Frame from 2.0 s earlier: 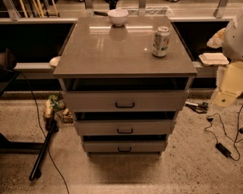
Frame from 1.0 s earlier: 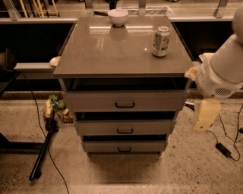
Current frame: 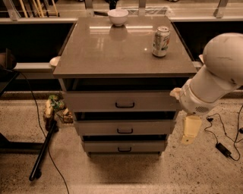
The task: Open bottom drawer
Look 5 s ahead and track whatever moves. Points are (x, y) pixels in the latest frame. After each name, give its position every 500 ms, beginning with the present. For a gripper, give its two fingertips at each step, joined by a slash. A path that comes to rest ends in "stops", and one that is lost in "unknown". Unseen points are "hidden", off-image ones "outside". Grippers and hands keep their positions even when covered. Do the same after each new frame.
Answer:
robot gripper with yellow fingers: (170, 94)/(185, 143) (155, 111)/(171, 156) (144, 125)/(161, 167) (140, 130)/(156, 170) (140, 134)/(154, 171) (143, 139)/(154, 172) (144, 142)/(153, 173) (145, 144)/(152, 174) (144, 142)/(150, 172) (143, 140)/(147, 169) (143, 138)/(145, 166)

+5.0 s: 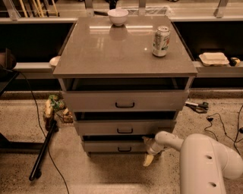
grey drawer with black handle: (125, 144) (125, 144) (125, 144) (125, 145) (125, 147) (125, 150) stops
robot gripper with yellow fingers: (143, 138)/(145, 166) (143, 137)/(144, 164) (144, 138)/(143, 161) (144, 140)/(143, 158) (144, 144)/(144, 157) (143, 149)/(144, 159) (143, 151)/(144, 160) (143, 151)/(144, 160) (144, 144)/(144, 164) (143, 147)/(145, 171) (142, 149)/(146, 178)

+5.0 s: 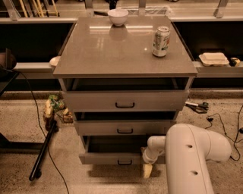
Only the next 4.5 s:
grey drawer with black handle: (125, 151) (125, 152) (125, 153) (125, 156) (125, 158) (125, 160) stops
robot gripper with yellow fingers: (142, 149)/(146, 178) (142, 153)/(147, 182) (143, 156)/(146, 180) (143, 160)/(145, 174) (144, 164)/(146, 175) (145, 169)/(147, 178) (145, 172)/(147, 181) (145, 171)/(148, 183) (145, 167)/(151, 189) (145, 165)/(152, 192)

